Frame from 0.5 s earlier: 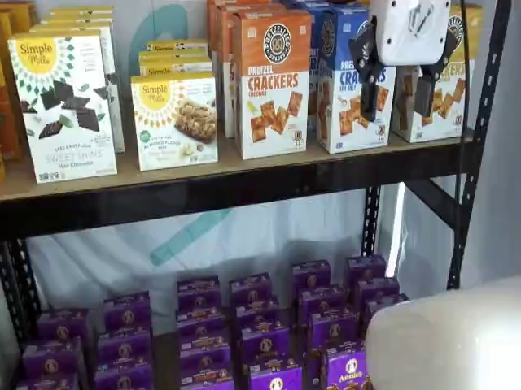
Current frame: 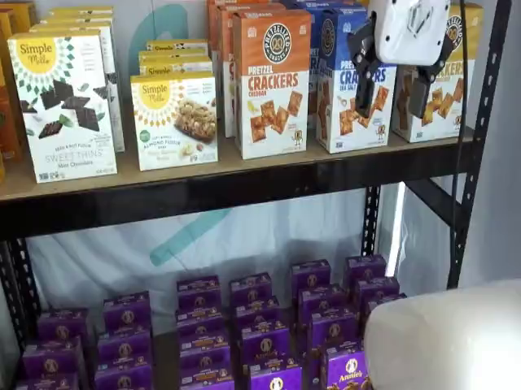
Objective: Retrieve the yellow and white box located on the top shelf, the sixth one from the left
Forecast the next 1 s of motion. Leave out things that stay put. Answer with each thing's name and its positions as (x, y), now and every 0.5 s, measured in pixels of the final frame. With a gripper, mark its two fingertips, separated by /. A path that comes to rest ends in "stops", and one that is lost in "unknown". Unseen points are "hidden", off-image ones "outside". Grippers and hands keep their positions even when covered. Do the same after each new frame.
robot gripper: (363, 117)/(417, 116) (374, 115)/(426, 109) (395, 97)/(442, 89)

